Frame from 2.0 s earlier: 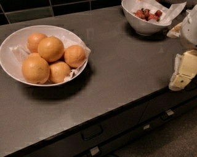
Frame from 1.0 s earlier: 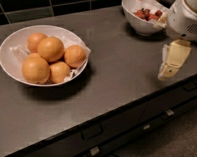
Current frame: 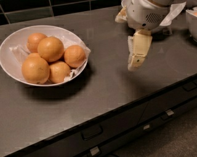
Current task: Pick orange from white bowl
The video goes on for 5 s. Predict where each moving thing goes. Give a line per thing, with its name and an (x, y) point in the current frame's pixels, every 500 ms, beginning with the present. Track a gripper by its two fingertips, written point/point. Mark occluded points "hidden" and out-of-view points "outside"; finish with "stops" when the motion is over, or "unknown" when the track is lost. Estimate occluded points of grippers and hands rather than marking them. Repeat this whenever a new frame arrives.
robot gripper: (117, 20)/(131, 69) (95, 19)/(114, 64) (66, 20)/(91, 60) (49, 22)/(78, 60) (45, 21)/(74, 59) (39, 28)/(64, 58) (35, 32)/(58, 59) (34, 33)/(57, 58) (33, 28)/(55, 53) (29, 31)/(50, 54) (27, 34)/(46, 56)

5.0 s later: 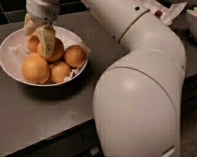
robot gripper: (27, 34)/(46, 56) (29, 34)/(48, 57) (30, 31)/(50, 55) (29, 31)/(48, 55) (29, 31)/(46, 54) (29, 31)/(45, 55) (30, 34)/(46, 58) (34, 36)/(50, 60) (38, 38)/(53, 62) (42, 39)/(56, 61) (44, 41)/(57, 60)

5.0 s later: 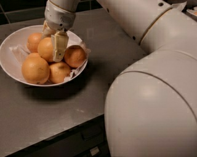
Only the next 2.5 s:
robot gripper: (44, 41)/(57, 60) (45, 41)/(55, 59) (45, 42)/(55, 59) (44, 41)/(54, 59) (43, 39)/(53, 58) (42, 37)/(52, 58)

